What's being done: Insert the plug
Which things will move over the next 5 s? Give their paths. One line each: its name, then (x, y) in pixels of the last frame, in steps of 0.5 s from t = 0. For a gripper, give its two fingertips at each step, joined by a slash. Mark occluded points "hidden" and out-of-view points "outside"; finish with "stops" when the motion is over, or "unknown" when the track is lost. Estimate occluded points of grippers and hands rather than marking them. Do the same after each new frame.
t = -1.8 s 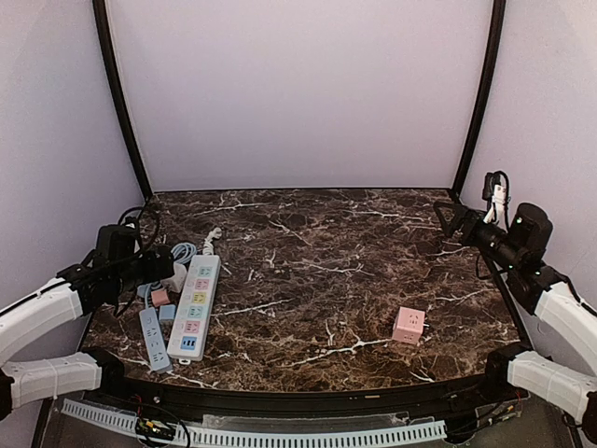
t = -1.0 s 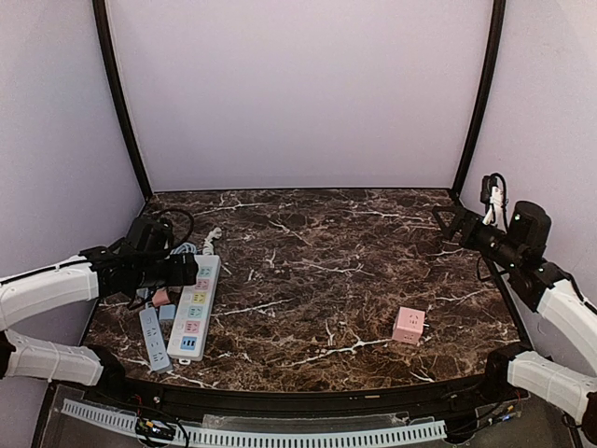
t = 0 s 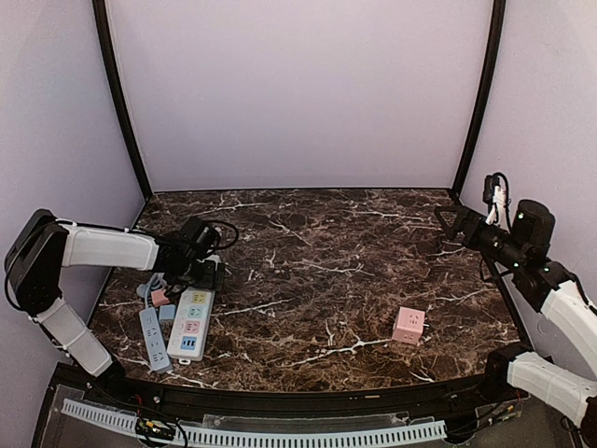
white power strip with coloured sockets: (194, 307) (195, 307) (211, 306) (247, 305) (279, 304) stops
robot's left gripper: (184, 276)/(219, 280) (187, 281)/(219, 286) (204, 280)/(233, 285) (246, 278)/(274, 287) (284, 275)/(313, 290) (277, 263)/(308, 281) (245, 266)/(276, 285) (235, 263)/(267, 283) (240, 261)/(271, 283) stops
robot's right gripper: (436, 210)/(457, 218) (437, 209)/(458, 218) (438, 210)/(459, 219) (431, 222)/(453, 235) (409, 256)/(437, 265) (396, 287)/(430, 293) (393, 311)/(429, 317) (393, 318)/(426, 323) (388, 324)/(419, 327) (388, 322)/(420, 324) (379, 317)/(408, 318)

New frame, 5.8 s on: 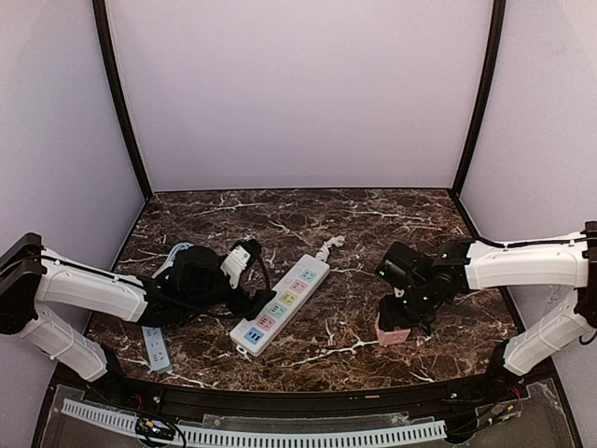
pink cube socket adapter: (392, 327) (365, 313) (340, 306) (331, 310) (330, 311) (329, 309) (317, 312) (304, 317) (301, 325) stops
robot's left gripper: (248, 268)/(275, 293) (260, 274)/(281, 306) (280, 284)/(293, 322) (308, 278)/(320, 317) (321, 290)/(330, 331) (322, 299)/(328, 323) (313, 300)/(315, 326) (296, 306)/(295, 332) (299, 316)/(294, 341) stops
robot's right gripper: (381, 325)/(404, 322) (356, 308)/(377, 309) (332, 299)/(350, 303) (324, 306)/(342, 310) (323, 306)/(342, 309) (323, 304)/(341, 308) (326, 286)/(356, 290) (336, 309)/(362, 288) (317, 327)/(335, 288) (303, 331)/(317, 290) (295, 341)/(303, 301)

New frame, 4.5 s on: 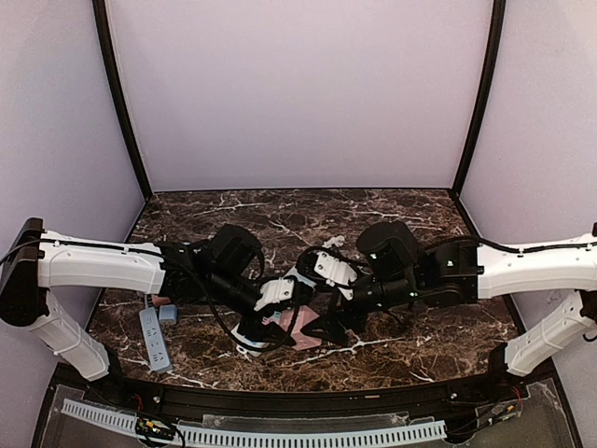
pink cube socket adapter: (301, 328) (302, 328) (299, 324) (297, 321) (303, 309) (309, 286) (299, 272) (297, 279) (297, 291) (294, 302) (292, 304)
robot's left gripper: (299, 318)/(294, 343) (299, 317)/(293, 341) (296, 313)/(290, 337) (293, 312)/(288, 337) (293, 281)/(286, 327) (288, 258)/(284, 301) (298, 260)/(285, 299) (299, 269)/(291, 289) (297, 286)/(288, 309) (292, 296)/(282, 319) (291, 297)/(281, 320)
robot's right gripper: (303, 333)/(316, 291) (294, 341)/(303, 301) (289, 335)/(296, 302) (287, 330)/(293, 303) (301, 319)/(311, 293) (309, 285)/(321, 258) (299, 282)/(310, 254) (300, 278)/(311, 252) (316, 253)/(333, 208) (294, 312)/(311, 270) (285, 315)/(299, 282)

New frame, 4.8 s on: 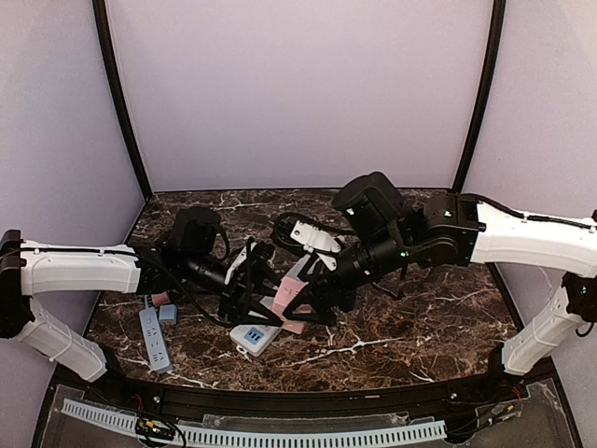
pink cube socket adapter: (292, 304) (293, 304) (302, 304) (312, 269) (299, 255) (307, 261) (307, 261) (310, 264) (311, 265) (307, 267) (303, 264)
robot's left gripper: (291, 298)/(281, 321) (292, 296)/(281, 319) (288, 288)/(276, 330) (253, 249)/(275, 278) (213, 247)/(247, 256) (202, 248)/(237, 255) stops
robot's right gripper: (285, 315)/(300, 279) (285, 315)/(294, 290) (295, 310)/(306, 290) (306, 274)/(320, 259) (292, 260)/(304, 245) (299, 266)/(312, 252) (300, 263)/(313, 251) (304, 266)/(318, 255) (302, 267)/(316, 256) (299, 270)/(312, 259) (296, 269)/(310, 257)

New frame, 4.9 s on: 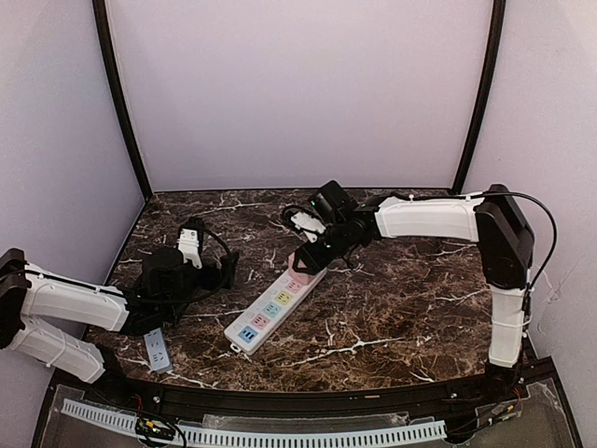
white power strip with coloured sockets: (277, 302) (267, 294) (286, 300) (306, 303) (302, 295) (297, 287) (309, 285) (321, 283) (328, 285) stops
pink cube socket adapter: (304, 265) (296, 259) (319, 268) (340, 272) (338, 268) (334, 263) (345, 260) (356, 258) (358, 255) stops
robot's left gripper: (202, 247)/(237, 253) (202, 247)/(238, 253) (202, 248)/(237, 254) (204, 248)/(238, 255) (206, 249)/(240, 256) (209, 251)/(243, 258) (210, 252)/(244, 259) (211, 252)/(245, 260) (213, 253)/(246, 261) (213, 253)/(246, 261) (199, 249)/(235, 254)
robot's right gripper: (296, 269)/(310, 257) (289, 264)/(304, 253) (303, 270)/(320, 259) (331, 275)/(348, 265) (329, 273)/(348, 265) (323, 270)/(342, 262) (328, 265)/(347, 258) (348, 262)/(367, 253) (350, 258)/(364, 245) (357, 266)/(380, 243) (361, 253)/(390, 233)

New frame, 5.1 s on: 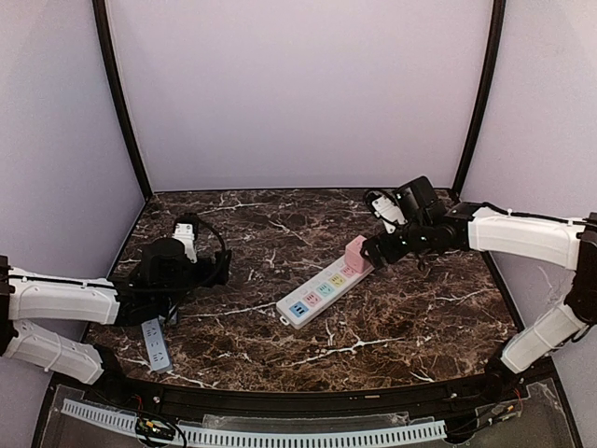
small pink plug: hidden (160, 297) (160, 297) (160, 297) (160, 297) (160, 297) (160, 297) hidden hidden hidden (201, 260)
robot's left gripper: (193, 248)/(229, 252) (144, 259)/(179, 251) (147, 269)/(179, 262) (147, 270)/(179, 262) (146, 272)/(178, 264) (140, 277)/(169, 265) (149, 289)/(169, 281) (151, 298)/(172, 291) (154, 295)/(167, 291) (153, 274)/(165, 270) (188, 263)/(198, 260)
robot's right gripper: (362, 254)/(391, 235) (356, 262)/(387, 248) (362, 247)/(371, 245) (355, 244)/(360, 243) (358, 245)/(363, 243) (340, 237)/(356, 230) (352, 219)/(371, 211) (353, 224)/(372, 215) (353, 225)/(371, 216) (353, 226)/(371, 218) (342, 235)/(358, 224)

